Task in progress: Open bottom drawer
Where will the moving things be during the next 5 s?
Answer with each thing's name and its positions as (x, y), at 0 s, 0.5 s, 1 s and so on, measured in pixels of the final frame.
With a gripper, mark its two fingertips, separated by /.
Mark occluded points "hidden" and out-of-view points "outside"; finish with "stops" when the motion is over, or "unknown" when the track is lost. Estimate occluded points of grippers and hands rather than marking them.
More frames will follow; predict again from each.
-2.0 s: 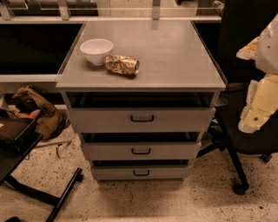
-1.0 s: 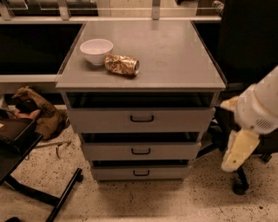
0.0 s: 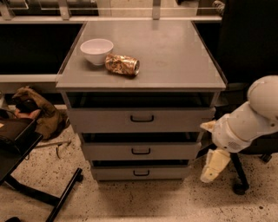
robot gripper with yellow fingers: (201, 126)/(205, 180) (184, 136)/(183, 185) (176, 143)/(174, 188) (173, 146)/(170, 191) (163, 155)/(160, 199) (153, 164)/(150, 207) (152, 168)/(145, 208) (152, 167)/(145, 206) (152, 166)/(145, 204) (153, 166)/(144, 202) (153, 166)/(143, 200)

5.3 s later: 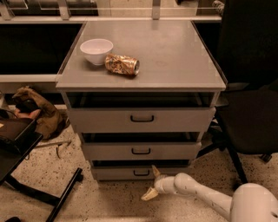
robot gripper with yellow fingers: (153, 166)/(142, 199) (150, 163)/(140, 196) (146, 161)/(138, 194) (149, 161)/(139, 194) (149, 160)/(139, 192) (146, 159)/(137, 190) (143, 159)/(136, 190) (142, 159)/(136, 192) (144, 160)/(138, 194) (147, 165)/(141, 198) (147, 165)/(140, 199)

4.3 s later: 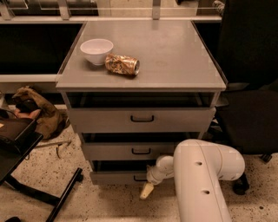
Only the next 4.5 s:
grey drawer with black handle: (141, 173) (141, 173) (141, 174) (141, 176) (141, 177) (141, 178) (141, 180) (141, 181) (141, 185) (141, 187)
robot gripper with yellow fingers: (147, 165)/(142, 198) (147, 165)/(141, 199) (148, 167)/(140, 201) (148, 171)/(140, 205) (148, 173)/(140, 206) (148, 174)/(140, 208) (149, 178)/(141, 212) (151, 182)/(142, 217) (152, 189)/(142, 220) (154, 195)/(144, 220)

